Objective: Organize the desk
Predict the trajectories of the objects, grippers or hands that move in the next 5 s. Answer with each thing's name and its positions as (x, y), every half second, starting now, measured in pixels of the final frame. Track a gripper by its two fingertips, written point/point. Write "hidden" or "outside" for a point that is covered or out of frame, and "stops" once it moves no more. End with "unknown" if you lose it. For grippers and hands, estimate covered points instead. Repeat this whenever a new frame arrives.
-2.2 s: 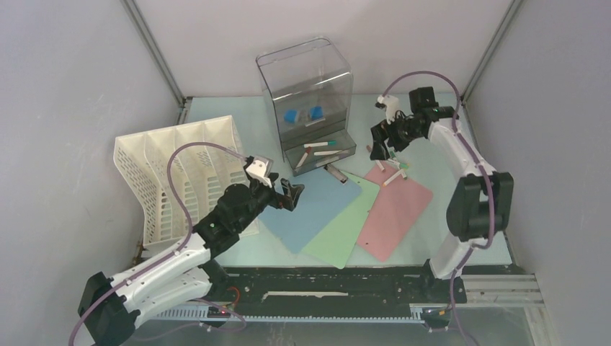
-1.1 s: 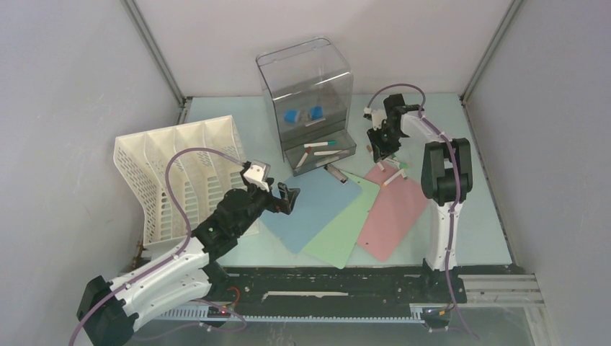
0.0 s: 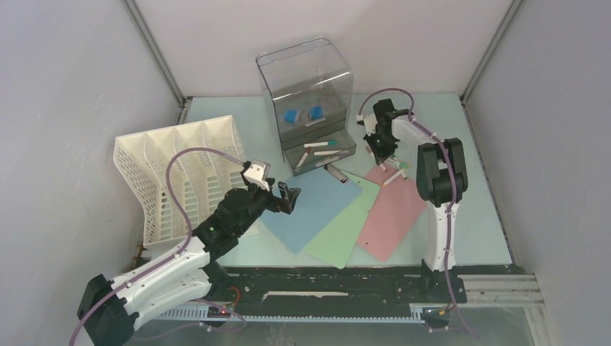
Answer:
white marker with orange cap: (376, 159) (376, 152) (369, 155) (364, 165) (362, 166) (358, 168) (356, 169) (351, 170) (340, 172) (325, 164) hidden
robot's left gripper: (275, 180)/(299, 188) (279, 177)/(302, 185) (300, 177)/(317, 186) (328, 168)/(336, 175) (354, 162)/(358, 167) (362, 161)/(362, 161) (362, 161)/(362, 161) (356, 162)/(356, 162) (344, 165)/(344, 165) (324, 155)/(324, 155) (312, 147)/(312, 147)
robot's right gripper: (379, 162)/(381, 162) (380, 156)/(381, 156) (372, 159)/(372, 159) (367, 170)/(367, 169) (365, 171)/(365, 170) (361, 174)/(361, 173) (360, 173)/(360, 173) (359, 178)/(360, 168) stops

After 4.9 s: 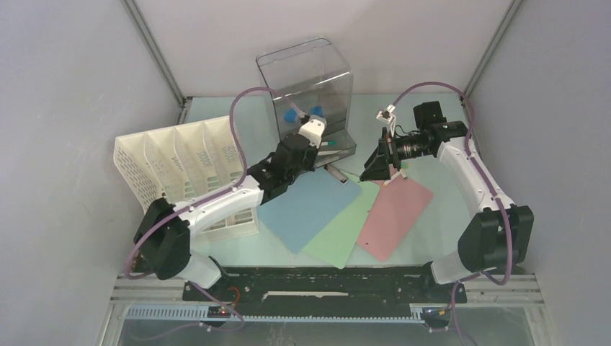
robot's left gripper: (313, 148)/(313, 148) (310, 144)/(310, 144) (310, 139)/(312, 141) (306, 135)/(313, 142) (298, 138)/(317, 149) (293, 150)/(318, 161) (282, 159)/(307, 168) (275, 166)/(301, 174) (269, 173)/(294, 180) stops
robot's right gripper: (360, 178)/(364, 166) (361, 177)/(365, 166) (362, 176)/(367, 165) (362, 176)/(367, 165) (364, 175)/(369, 164) (370, 172)/(380, 162) (376, 168)/(392, 161) (383, 170)/(399, 164) (385, 152)/(395, 146) (384, 160)/(391, 155) (388, 161)/(393, 158)

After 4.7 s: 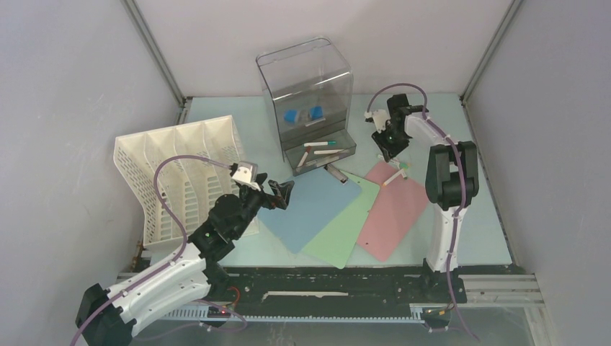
white marker with light green cap: (393, 162) (393, 162) (392, 162) (387, 160) (382, 157) (380, 162) (380, 161) (380, 161) (376, 161) (362, 162) (349, 163)
robot's left gripper: (267, 174)/(292, 180) (267, 174)/(292, 180) (267, 174)/(292, 180) (278, 172)/(300, 179) (298, 175)/(314, 184) (330, 167)/(340, 175) (362, 167)/(369, 173) (381, 166)/(385, 170) (389, 168)/(391, 168) (390, 168)/(390, 168) (364, 175)/(364, 175)
robot's right gripper: (387, 160)/(393, 156) (389, 162)/(393, 159) (392, 162)/(392, 162) (389, 160)/(389, 160) (379, 150)/(379, 150) (376, 158)/(376, 158) stops

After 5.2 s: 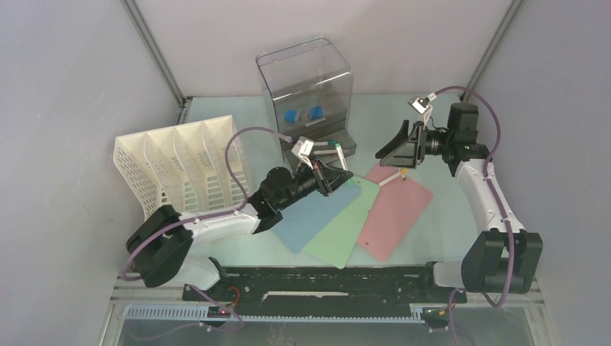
white marker with light green cap: (344, 163) hidden hidden hidden hidden hidden (309, 151) stops
robot's left gripper: (351, 173)/(351, 173) (319, 171)/(319, 171) (306, 165)/(306, 165) (301, 158)/(301, 158) (293, 148)/(302, 155) (289, 150)/(306, 157) (277, 163)/(303, 172) (268, 173)/(292, 181) (266, 176)/(290, 183) stops
robot's right gripper: (381, 161)/(376, 154) (383, 159)/(379, 154) (383, 159)/(379, 154) (383, 159)/(380, 154) (383, 158)/(381, 154) (381, 160)/(385, 154) (389, 155)/(403, 145) (394, 156)/(413, 150) (388, 155)/(400, 150) (391, 164)/(400, 161) (400, 163)/(400, 163)

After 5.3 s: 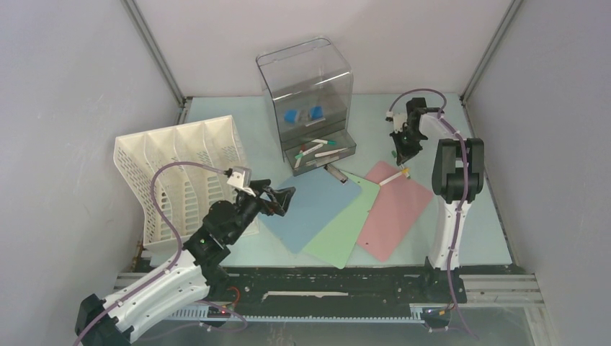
white marker with dark green cap: (401, 164) (403, 151) (390, 150) (375, 158) (367, 163) (361, 169) (336, 175) hidden hidden hidden hidden
robot's left gripper: (270, 180)/(293, 187) (284, 184)/(304, 192) (300, 184)/(316, 194) (341, 167)/(349, 175) (367, 168)/(374, 171) (373, 171)/(373, 171) (345, 183)/(345, 183) (302, 182)/(303, 182) (296, 178)/(297, 178) (303, 148)/(304, 149) (297, 143)/(308, 154)
robot's right gripper: (402, 163)/(402, 163) (406, 147)/(406, 147) (388, 141)/(388, 141) (373, 158)/(373, 158) (364, 160)/(364, 160) (361, 161)/(361, 161) (366, 164)/(365, 157) (386, 160)/(403, 146) (391, 167)/(409, 155) (383, 173)/(401, 160) (380, 177)/(397, 164)

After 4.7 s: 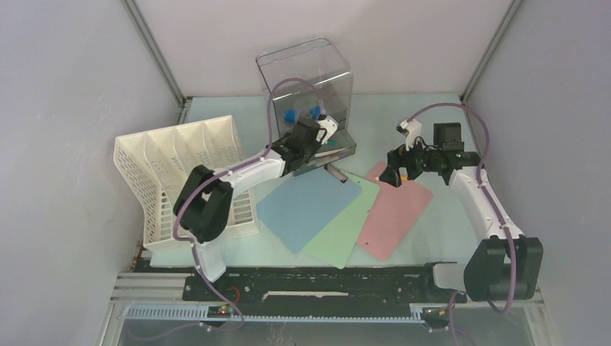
white marker with yellow cap: (392, 178) (392, 178) (392, 178) (392, 178) (392, 178) (392, 178) (392, 182) (389, 181) (381, 179) (368, 176) (359, 175)
robot's left gripper: (303, 145)/(306, 147) (297, 139)/(312, 152) (281, 136)/(307, 150) (266, 155)/(292, 171) (265, 156)/(290, 173) (264, 156)/(289, 173) (264, 157)/(289, 174) (265, 157)/(290, 174) (274, 149)/(298, 161) (316, 152)/(326, 152) (349, 150)/(356, 151)
robot's right gripper: (381, 177)/(397, 165) (381, 178)/(397, 165) (381, 159)/(399, 147) (377, 168)/(391, 152) (385, 180)/(395, 167) (389, 181)/(395, 174) (392, 184)/(393, 183) (394, 184)/(394, 184) (376, 172)/(376, 172) (361, 173)/(361, 173) (357, 173)/(357, 173)

